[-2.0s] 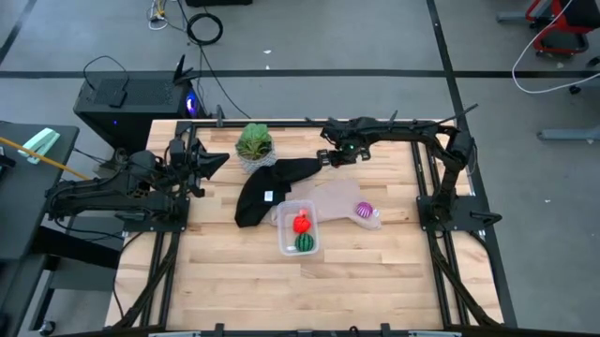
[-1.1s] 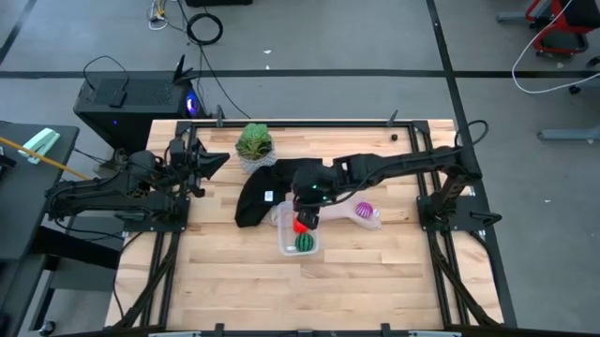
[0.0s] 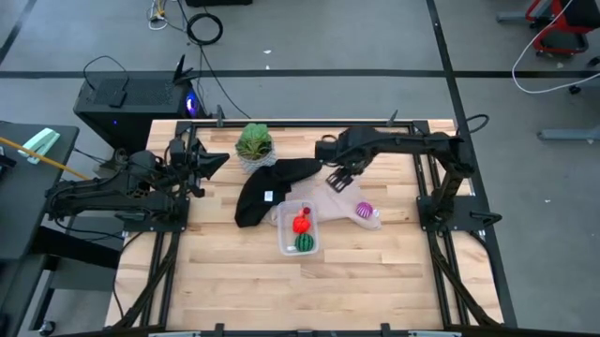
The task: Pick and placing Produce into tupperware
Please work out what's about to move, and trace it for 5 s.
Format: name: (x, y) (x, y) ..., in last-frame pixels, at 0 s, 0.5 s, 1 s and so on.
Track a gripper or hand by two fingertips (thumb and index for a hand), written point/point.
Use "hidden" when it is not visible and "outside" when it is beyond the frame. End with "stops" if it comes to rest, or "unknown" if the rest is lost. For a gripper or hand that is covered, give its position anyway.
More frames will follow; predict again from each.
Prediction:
purple striped toy onion: (364, 210) (364, 210) (364, 210) (364, 210) (364, 210) (364, 210) (364, 210) (364, 209) (325, 187) (296, 194) (288, 210)
robot's right gripper: (347, 179)/(356, 170) (372, 200)/(382, 192) (381, 203)/(392, 204) (367, 201)/(380, 198) (353, 204)/(373, 200) (353, 211)/(374, 210) (354, 213)/(374, 211) (356, 212)/(370, 211) (323, 198)/(334, 197) (279, 197)/(286, 186) (286, 227)/(289, 212)

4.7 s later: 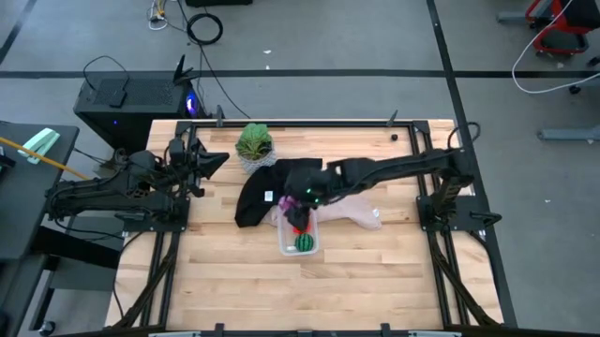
purple striped toy onion: (288, 204) (289, 214) (290, 224) (291, 234) stops
robot's right gripper: (285, 215)/(291, 202) (288, 229)/(290, 214) (295, 235)/(295, 217) (301, 211)/(307, 194) (361, 124)/(378, 118) (388, 105)/(406, 105) (384, 109)/(402, 108) (381, 135)/(398, 137) (383, 160)/(398, 166) (383, 149)/(397, 156) (381, 149)/(395, 156)

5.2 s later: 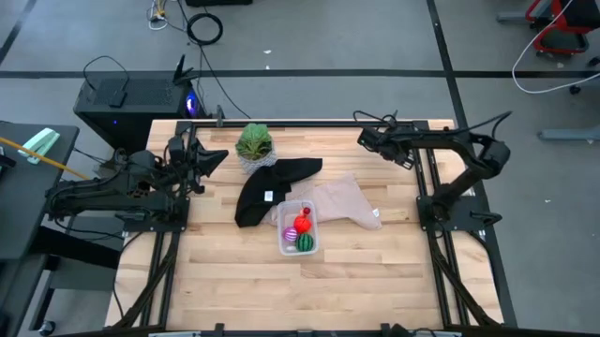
robot's right gripper: (384, 148)/(396, 155) (384, 142)/(396, 149) (386, 137)/(396, 145) (385, 135)/(395, 144) (388, 126)/(395, 133) (387, 131)/(395, 137) (386, 132)/(397, 140) (388, 136)/(398, 143) (388, 140)/(398, 146) (391, 136)/(400, 142) (393, 136)/(400, 141)

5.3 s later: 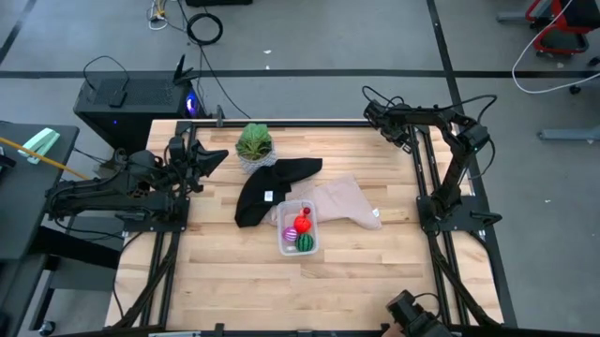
robot's right gripper: (394, 137)/(398, 141) (392, 137)/(396, 140) (387, 133)/(390, 135) (369, 175)/(372, 175) (375, 205)/(375, 205) (383, 187)/(384, 188) (385, 165)/(394, 170) (386, 151)/(395, 155) (394, 146)/(403, 149) (393, 140)/(401, 143) (395, 137)/(402, 140)

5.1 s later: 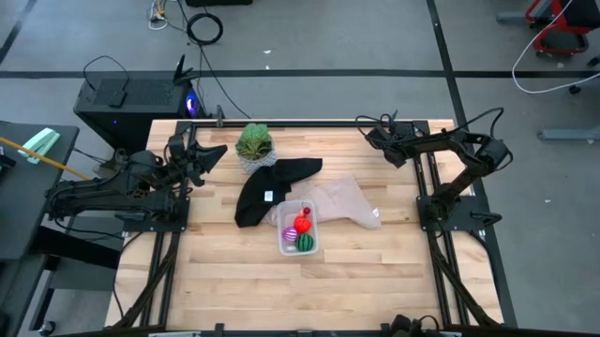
human hand: outside outside (423, 305)/(441, 301) (418, 310)/(437, 306) (414, 315)/(433, 310) (411, 318)/(430, 313) (409, 318)/(428, 314) (408, 319)/(426, 314) stops
robot's right gripper: (394, 138)/(401, 140) (372, 104)/(374, 104) (397, 94)/(397, 94) (398, 118)/(398, 118) (394, 122)/(398, 122) (393, 124)/(399, 123) (392, 128)/(401, 125) (393, 131)/(401, 129) (395, 131)/(403, 129) stops

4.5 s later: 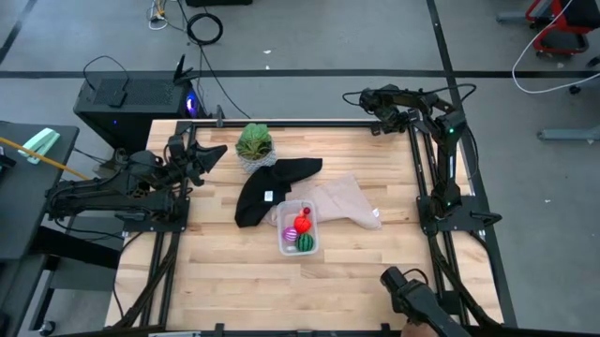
robot's left gripper: (226, 146)/(227, 147) (227, 146)/(227, 147) (227, 146)/(227, 147) (227, 146)/(227, 147) (226, 146)/(227, 147) (226, 146)/(226, 147) (226, 147)/(226, 148) (214, 144)/(213, 145) (210, 144)/(210, 145) (213, 146)/(213, 148) (214, 147)/(214, 149)
robot's right gripper: (397, 131)/(405, 129) (398, 132)/(405, 129) (398, 133)/(404, 131) (393, 131)/(399, 129) (355, 130)/(360, 129) (307, 177)/(311, 177) (284, 220)/(288, 219) (268, 202)/(271, 199) (271, 204)/(272, 199) (287, 202)/(287, 196) (296, 214)/(296, 208)

